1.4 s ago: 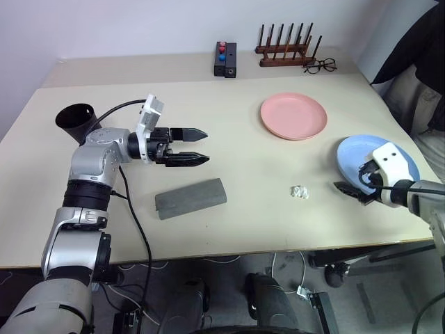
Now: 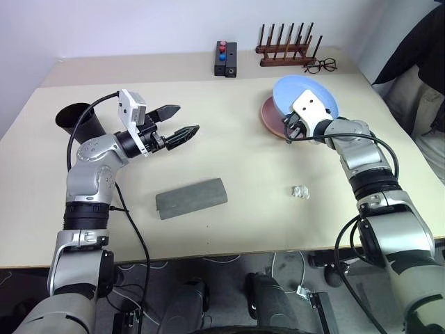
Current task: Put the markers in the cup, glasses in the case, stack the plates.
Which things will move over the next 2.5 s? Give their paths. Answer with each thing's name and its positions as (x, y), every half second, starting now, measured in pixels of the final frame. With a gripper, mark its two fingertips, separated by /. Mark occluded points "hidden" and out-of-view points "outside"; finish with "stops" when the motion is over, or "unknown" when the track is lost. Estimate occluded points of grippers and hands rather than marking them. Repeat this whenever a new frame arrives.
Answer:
blue plate: (305, 102) (301, 107) (298, 112) (296, 114) (294, 113) (291, 111)
crumpled white paper ball: (300, 191) (300, 191) (300, 191) (304, 184) (302, 151) (302, 125)
left gripper: (181, 107)/(200, 127) (191, 121)/(206, 144) (203, 132)/(213, 161) (207, 137)/(216, 167) (196, 124)/(209, 150) (185, 120)/(202, 143)
right gripper: (282, 120)/(289, 109) (285, 146)/(296, 131) (291, 176)/(303, 159) (296, 190)/(303, 178) (293, 156)/(301, 146) (287, 127)/(302, 117)

